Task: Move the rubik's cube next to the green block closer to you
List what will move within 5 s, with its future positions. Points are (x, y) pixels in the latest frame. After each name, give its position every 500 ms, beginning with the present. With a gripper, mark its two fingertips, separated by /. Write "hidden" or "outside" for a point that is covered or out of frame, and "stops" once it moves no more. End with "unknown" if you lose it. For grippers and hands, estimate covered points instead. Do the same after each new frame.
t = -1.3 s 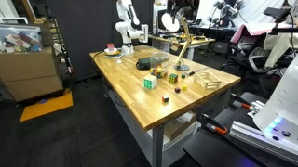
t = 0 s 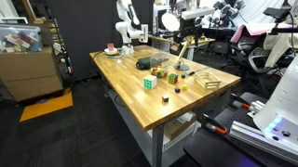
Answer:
gripper: (195, 46)/(181, 50) (196, 49)/(182, 53) (193, 60)/(180, 64) (190, 61)/(178, 66) (189, 62)/(177, 66) (186, 65)/(177, 70) (186, 64)/(176, 69) (181, 69)/(173, 74) (178, 71)/(171, 76) (176, 73)/(170, 78) (174, 75)/(169, 79)

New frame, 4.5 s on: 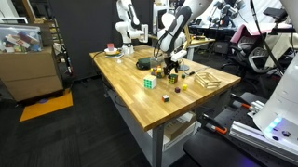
black-framed Rubik's cube: (173, 79) (173, 79) (175, 78) (182, 75) (189, 76) (189, 77) (179, 87) (178, 92) (180, 94) (178, 93) (177, 92)
gripper: (176, 73)/(170, 78) (174, 75)/(169, 78) (173, 76)/(171, 77) (182, 71)/(180, 72) (190, 72)/(188, 73) (189, 73)/(187, 74) (180, 83)/(178, 84) (180, 89)/(177, 89) (183, 91)/(180, 91) (181, 88)/(171, 88) (181, 87)/(167, 87)

